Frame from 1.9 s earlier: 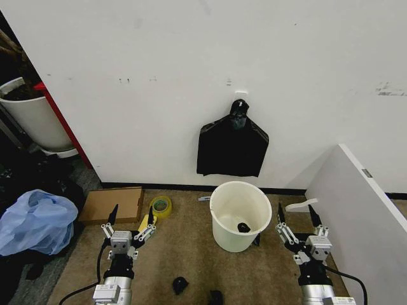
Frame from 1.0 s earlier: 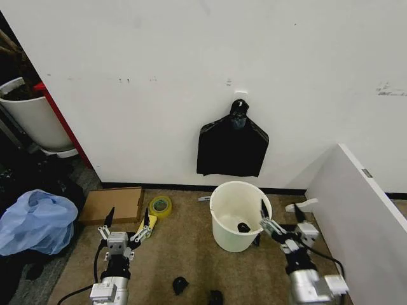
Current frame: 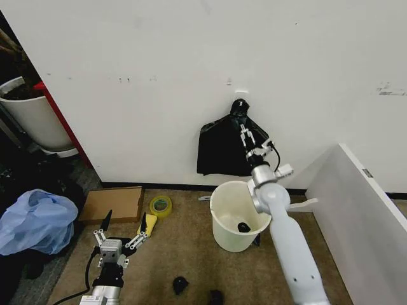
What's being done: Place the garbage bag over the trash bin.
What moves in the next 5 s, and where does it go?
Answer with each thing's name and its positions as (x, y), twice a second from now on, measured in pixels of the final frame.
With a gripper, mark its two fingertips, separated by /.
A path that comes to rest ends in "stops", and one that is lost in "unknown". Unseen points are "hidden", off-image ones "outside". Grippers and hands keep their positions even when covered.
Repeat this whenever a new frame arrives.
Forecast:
black plastic garbage bag: (233, 146) (233, 146) (233, 146) (233, 146) (235, 146) (236, 150) (238, 166) (236, 171) stops
robot's left gripper: (112, 213)/(144, 215) (111, 214)/(144, 215) (109, 207)/(143, 208) (106, 203)/(140, 203) (111, 206)/(145, 207) (115, 207)/(148, 208) (115, 206)/(148, 207) (116, 207)/(149, 208) (117, 208)/(150, 210) (118, 208)/(150, 209) (121, 207)/(152, 209)
robot's right gripper: (244, 135)/(240, 121) (241, 130)/(237, 117) (237, 125)/(235, 116) (239, 120)/(239, 119) (240, 130)/(240, 129) (237, 160)/(237, 160) (235, 188)/(235, 187) (229, 209)/(229, 209) (227, 220)/(227, 220) (227, 226)/(227, 226) (223, 232)/(223, 232)

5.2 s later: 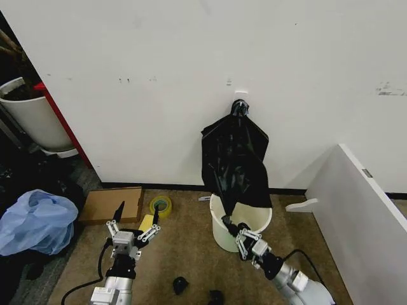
black plastic garbage bag: (237, 174) (231, 170) (231, 170) (231, 169) (231, 167) (229, 163) (225, 162) stops
robot's left gripper: (124, 205)/(156, 208) (161, 168)/(188, 181) (193, 156)/(215, 170) (208, 166)/(223, 175) (216, 170)/(218, 171) (214, 165)/(214, 166) (207, 158)/(207, 158) (211, 162)/(211, 162) stops
robot's right gripper: (224, 224)/(224, 224) (219, 215)/(219, 216) (219, 215)/(219, 215) (218, 216)/(218, 216) (218, 216)/(218, 216) (226, 206)/(220, 211) (261, 198)/(240, 207) (265, 177)/(240, 185) (255, 162)/(237, 169) (249, 170)/(243, 173) (252, 168)/(237, 177)

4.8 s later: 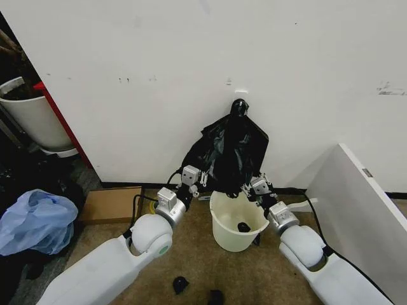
black plastic garbage bag: (223, 160) (223, 159) (221, 159) (221, 160) (225, 162) (232, 166) (234, 168) (239, 181) (247, 184) (255, 191) (247, 198)
robot's left gripper: (210, 163)/(210, 163) (211, 163)/(211, 163) (211, 164)/(211, 164) (209, 162)/(209, 162) (186, 162)/(187, 162) (192, 168)/(192, 168) (194, 170)/(194, 170) (199, 174)/(199, 174) (213, 174)/(213, 174) (226, 183)/(227, 183) (212, 195)/(212, 195)
robot's right gripper: (251, 169)/(240, 175) (251, 169)/(235, 178) (246, 172)/(241, 175) (245, 172)/(245, 172) (248, 171)/(248, 171) (270, 172)/(270, 172) (274, 184)/(274, 184) (276, 193)/(276, 193) (288, 191)/(288, 191) (290, 197)/(290, 197) (272, 212)/(272, 212)

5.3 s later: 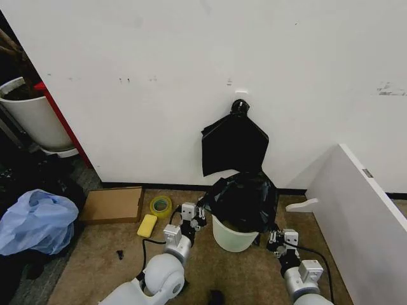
black plastic garbage bag: (242, 202) (242, 207) (239, 215) (237, 218) (236, 218) (235, 218) (234, 218) (232, 219) stops
robot's left gripper: (204, 200)/(204, 200) (201, 211)/(201, 211) (197, 222)/(197, 222) (194, 225)/(194, 225) (193, 218)/(193, 218) (190, 217)/(190, 217) (170, 215)/(181, 217) (149, 216)/(173, 218) (149, 212)/(174, 214) (151, 224)/(178, 224) (163, 224)/(190, 228)
robot's right gripper: (270, 221)/(270, 221) (273, 228)/(273, 228) (270, 233)/(270, 233) (267, 238)/(267, 238) (266, 236)/(265, 236) (267, 236)/(267, 236) (273, 234)/(263, 236) (284, 242)/(260, 248) (304, 240)/(276, 243) (325, 226)/(297, 229) (298, 192)/(278, 197)

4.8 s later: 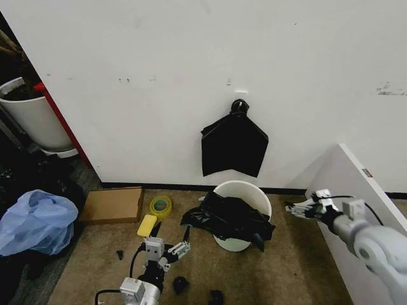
black plastic garbage bag: (230, 219) (230, 219) (230, 219) (231, 220) (233, 222) (236, 215) (234, 207) (228, 210) (226, 216) (222, 221) (220, 224)
white plastic trash bin: (240, 215) (240, 215) (240, 215) (241, 216) (243, 216) (250, 210) (250, 209) (247, 214) (245, 221) (241, 226) (239, 229)
robot's left gripper: (161, 224)/(187, 227) (158, 226)/(186, 230) (159, 232)/(187, 234) (159, 237)/(187, 238) (159, 238)/(187, 239) (160, 238)/(187, 239) (161, 236)/(188, 237) stops
robot's right gripper: (312, 197)/(289, 202) (277, 191)/(261, 196) (266, 186)/(252, 192) (259, 192)/(253, 196) (257, 194)/(257, 194) (267, 189)/(267, 189) (278, 200)/(277, 199) (275, 214)/(274, 214) (272, 222)/(272, 222) (265, 230)/(264, 229) (276, 228)/(263, 221)

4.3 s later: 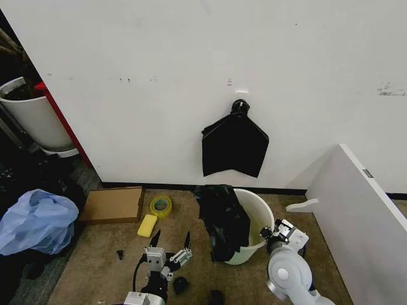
black plastic garbage bag: (223, 220) (221, 223) (219, 226) (218, 229) (218, 229) (217, 229) (217, 229) (219, 229) stops
robot's left gripper: (161, 233)/(188, 234) (162, 234)/(189, 234) (160, 236)/(188, 236) (159, 238)/(186, 239) (159, 240)/(186, 241) (161, 240)/(188, 240) (167, 238)/(192, 239) (193, 231)/(217, 234) (198, 236)/(222, 237) (190, 231)/(214, 229) (200, 236)/(222, 232)
robot's right gripper: (268, 227)/(267, 227) (270, 227)/(262, 222) (285, 211)/(262, 205) (231, 218)/(211, 238) (214, 222)/(199, 240) (210, 222)/(205, 228) (213, 222)/(213, 222) (222, 212)/(221, 212) (224, 206)/(224, 206) (228, 206)/(228, 206) (229, 206)/(229, 206)

